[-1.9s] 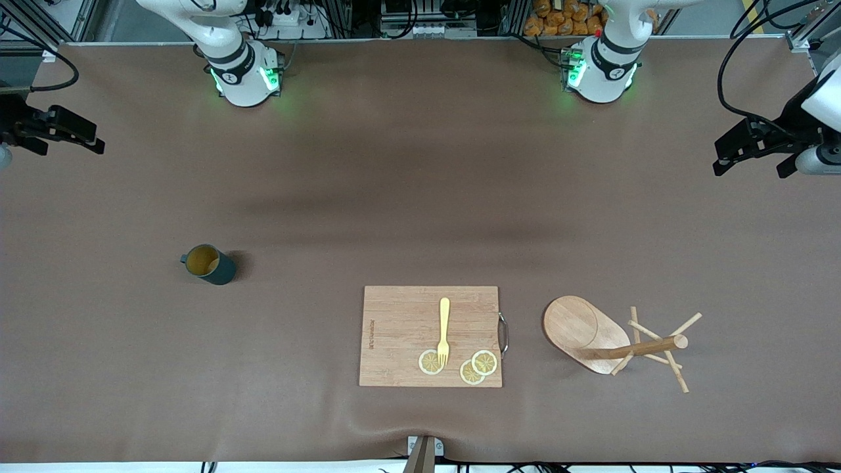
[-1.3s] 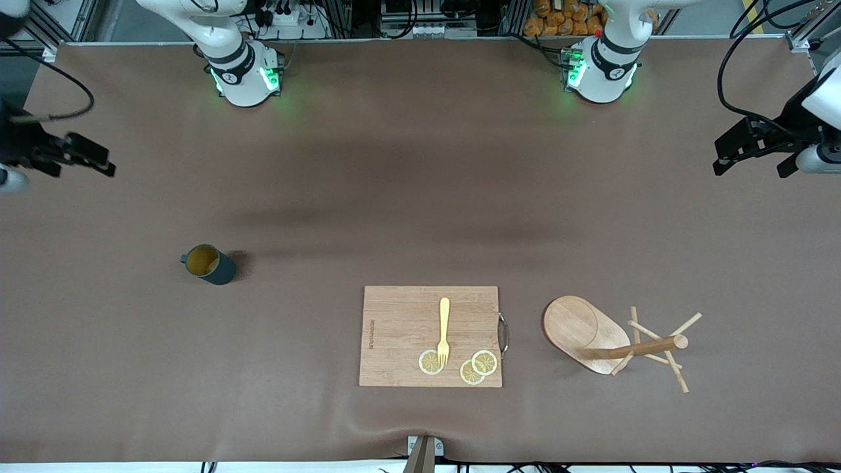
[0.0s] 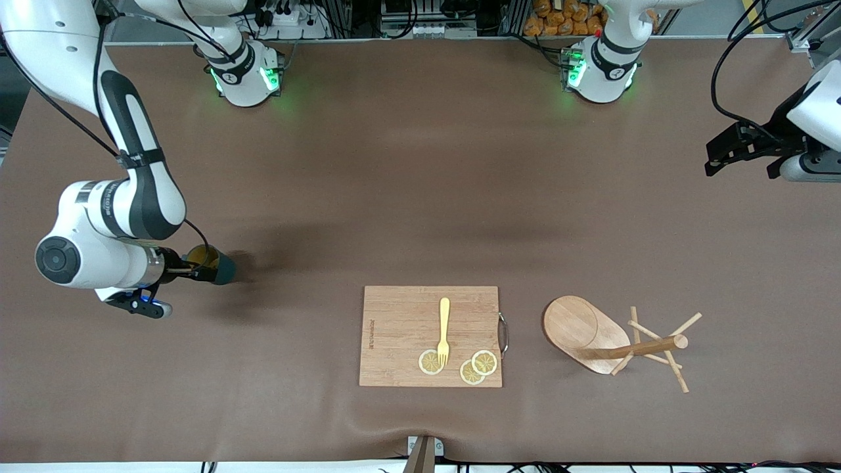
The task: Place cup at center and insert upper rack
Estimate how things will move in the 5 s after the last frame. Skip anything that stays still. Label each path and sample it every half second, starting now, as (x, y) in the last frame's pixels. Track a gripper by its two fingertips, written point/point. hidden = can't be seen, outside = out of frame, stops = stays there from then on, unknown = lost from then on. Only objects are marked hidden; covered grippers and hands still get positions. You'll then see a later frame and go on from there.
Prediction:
dark teal mug: (210, 264) (210, 264) (210, 264) (213, 263) (260, 246) (330, 219) (391, 197) (426, 184) (439, 180) (444, 180) (448, 179)
robot's right gripper: (178, 262)/(212, 272) (192, 263)/(223, 275) (214, 268)/(220, 271) (217, 269)/(218, 269) (263, 251)/(265, 252) (340, 224)/(341, 225) (402, 204)/(403, 206) (437, 190)/(438, 191) (446, 188)/(447, 190) (451, 184)/(452, 186) (454, 176)/(461, 188)

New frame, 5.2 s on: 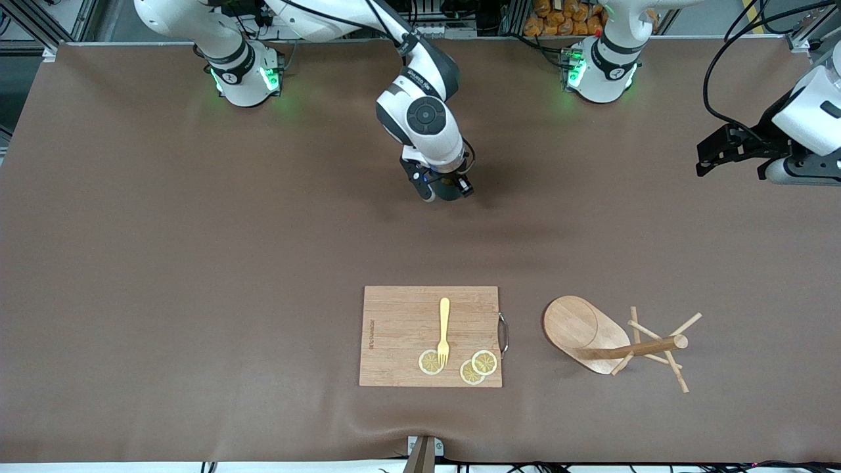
robot's left gripper: (700, 172)/(756, 175) (684, 172)/(740, 174) (655, 170)/(710, 170) (593, 172)/(644, 165) (535, 172)/(585, 160) (458, 164)/(502, 149) (413, 153)/(450, 134) (384, 162)/(414, 140) (383, 171)/(407, 148) (398, 169)/(418, 145) (409, 171)/(428, 145)
robot's right gripper: (452, 172)/(464, 190) (441, 169)/(463, 194) (373, 180)/(404, 202) (269, 194)/(307, 209) (163, 196)/(207, 198) (84, 185)/(131, 181) (80, 175)/(128, 171) (69, 159)/(121, 158) stops

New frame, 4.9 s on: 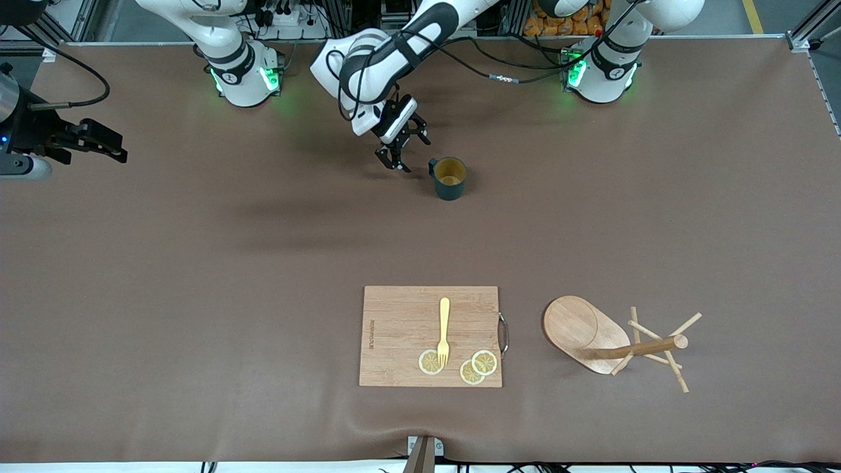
dark teal mug: (449, 179) (449, 179) (449, 179) (450, 179) (452, 185) (454, 199) (456, 213) (467, 229) (484, 246) (509, 265) (538, 285)
robot's left gripper: (408, 169)/(427, 143) (416, 176)/(431, 155) (429, 178)/(442, 159) (433, 176)/(442, 164) (435, 174)/(439, 168) (435, 188)/(439, 182) (434, 204)/(439, 197) (440, 220)/(444, 212) (456, 235)/(458, 226) (474, 249)/(476, 239) (501, 269)/(501, 258)

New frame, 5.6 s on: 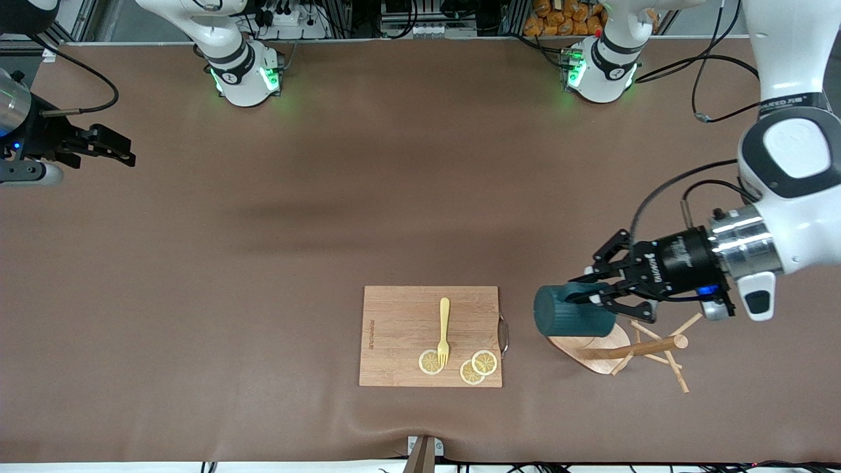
dark teal mug: (574, 310) (590, 315) (601, 315) (612, 318) (621, 319) (624, 322) (625, 324) (631, 326) stops
robot's left gripper: (573, 299)/(570, 286) (594, 304)/(592, 292) (606, 302)/(605, 291) (623, 306)/(622, 295) (632, 307)/(630, 296) (636, 310)/(634, 300) (637, 311)/(635, 301) (644, 313)/(642, 303) (644, 315)/(640, 302) (661, 333)/(649, 285) (694, 330)/(677, 273)

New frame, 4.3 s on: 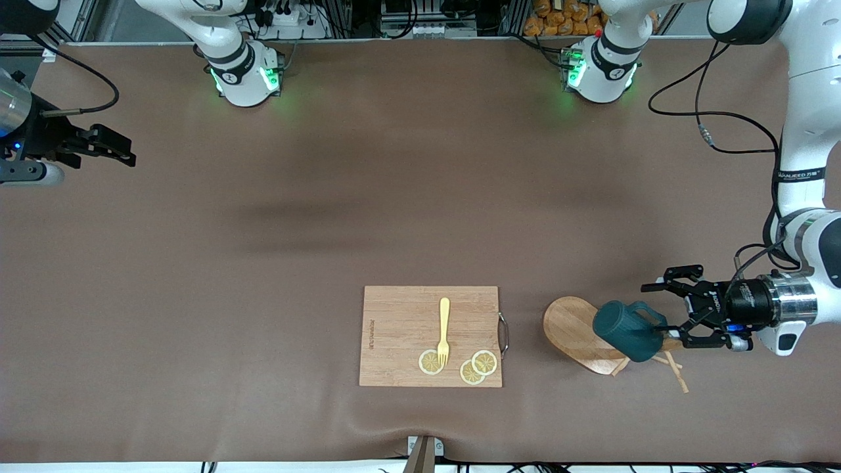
robot's left gripper: (651, 329)/(642, 291) (687, 333)/(671, 278) (699, 317)/(681, 257) (666, 271)/(658, 222) (601, 248)/(621, 215) (602, 218)/(644, 202) (613, 216)/(665, 204) (613, 211)/(669, 200) (635, 207)/(693, 198) (658, 206)/(716, 196) (704, 193)/(763, 186)
robot's right gripper: (81, 163)/(132, 161) (82, 163)/(133, 161) (100, 162)/(150, 160) (96, 162)/(147, 162) (92, 164)/(143, 163) (89, 164)/(140, 163) (89, 164)/(140, 163) (88, 164)/(139, 163) (84, 164)/(136, 162) (82, 163)/(133, 162) (77, 162)/(128, 161)

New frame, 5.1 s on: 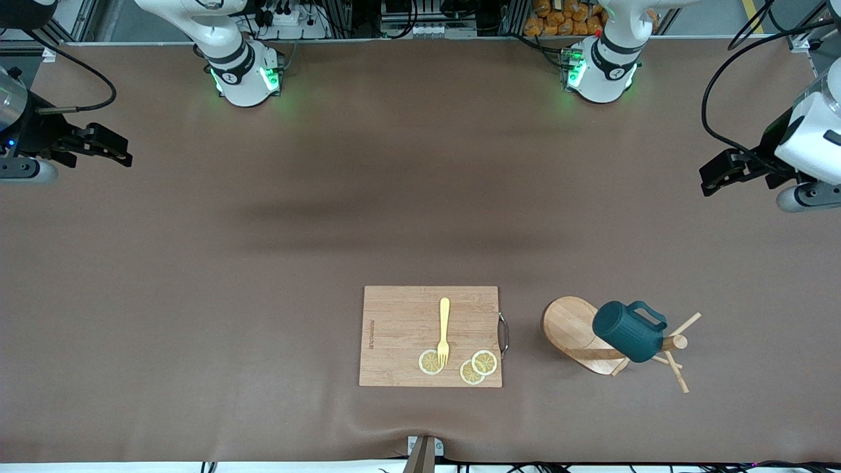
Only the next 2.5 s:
robot's left gripper: (706, 190)/(765, 183) (717, 183)/(774, 175) (732, 177)/(789, 172) (719, 176)/(776, 173) (703, 170)/(758, 168) (701, 174)/(756, 172)

